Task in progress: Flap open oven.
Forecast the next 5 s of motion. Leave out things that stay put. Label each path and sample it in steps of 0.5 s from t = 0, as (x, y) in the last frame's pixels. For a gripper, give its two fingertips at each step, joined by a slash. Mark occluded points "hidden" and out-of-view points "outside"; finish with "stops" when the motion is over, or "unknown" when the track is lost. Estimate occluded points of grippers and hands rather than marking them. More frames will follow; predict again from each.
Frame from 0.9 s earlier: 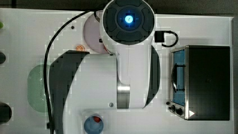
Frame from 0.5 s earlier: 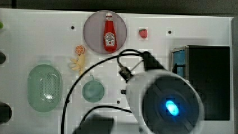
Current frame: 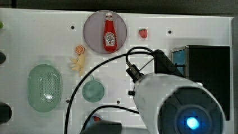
blue oven door with black handle: (178, 77) (178, 77) (178, 77) (178, 77) (178, 77) (178, 77) (178, 77) (176, 77) (171, 77) (161, 77) (158, 76)
gripper: (151, 93)/(135, 75) (144, 88)/(138, 82) (159, 84)/(153, 79) (184, 84)/(177, 83) (194, 84)/(188, 82) (188, 80)/(182, 79) (186, 79)/(180, 79) (180, 77)/(174, 77) (165, 76)/(160, 77) (151, 76)/(146, 77) (143, 79)/(138, 80)

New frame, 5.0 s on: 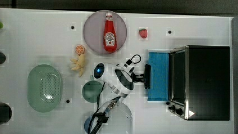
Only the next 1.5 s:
gripper: (143, 80)/(139, 80) (138, 75)/(134, 74) (128, 63)/(123, 58) (137, 72)/(131, 66)

